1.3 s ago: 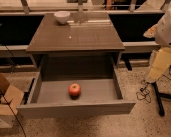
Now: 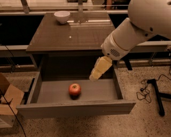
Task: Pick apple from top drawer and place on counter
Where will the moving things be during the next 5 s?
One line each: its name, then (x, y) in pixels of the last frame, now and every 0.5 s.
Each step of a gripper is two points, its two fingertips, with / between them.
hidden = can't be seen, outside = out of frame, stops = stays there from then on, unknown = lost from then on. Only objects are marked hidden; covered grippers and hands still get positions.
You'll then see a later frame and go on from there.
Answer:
red apple: (75, 90) (75, 90) (75, 90) (75, 90) (75, 90) (75, 90) (75, 90) (75, 90) (77, 87) (80, 78) (87, 61)
robot gripper: (92, 79)/(102, 47) (87, 85)/(98, 57) (82, 92)/(94, 66) (77, 96)/(90, 76) (72, 95)/(83, 81) (68, 94)/(77, 85) (66, 96)/(73, 87) (69, 94)/(73, 87) (71, 90)/(74, 84) (74, 81)/(77, 75) (81, 64)/(84, 58)

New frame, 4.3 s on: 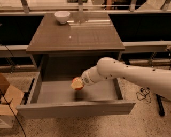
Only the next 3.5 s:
red apple: (78, 84) (85, 66) (89, 48) (90, 33) (87, 28) (83, 32) (82, 35) (82, 35)
robot gripper: (72, 86)/(75, 81) (79, 70)/(82, 63) (84, 52)/(86, 45) (85, 37)/(87, 30) (81, 31)/(83, 25) (78, 34)/(80, 29) (76, 36)/(79, 31) (76, 37)/(79, 32)

